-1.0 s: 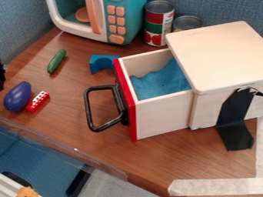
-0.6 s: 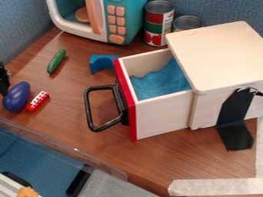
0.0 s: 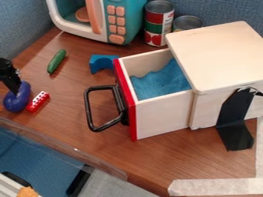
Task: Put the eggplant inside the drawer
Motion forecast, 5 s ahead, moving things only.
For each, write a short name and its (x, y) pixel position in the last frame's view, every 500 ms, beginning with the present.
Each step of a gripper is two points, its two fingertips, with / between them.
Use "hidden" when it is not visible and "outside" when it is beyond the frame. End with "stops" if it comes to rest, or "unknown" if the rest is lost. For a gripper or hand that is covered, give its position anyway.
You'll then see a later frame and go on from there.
purple toy eggplant: (17, 97) (16, 97) (17, 97) (8, 88) (41, 76) (86, 63) (131, 50) (160, 61) (166, 59) (156, 69) (147, 84)
black robot gripper: (16, 94)/(0, 100) (28, 94)/(1, 98) (30, 98)/(6, 99) (23, 91)/(2, 91) (57, 79)/(33, 78) (102, 67)/(74, 65) (146, 55)/(117, 53) (176, 67)/(146, 62) (182, 64)/(152, 59) (172, 74)/(142, 69) (159, 79)/(125, 74)

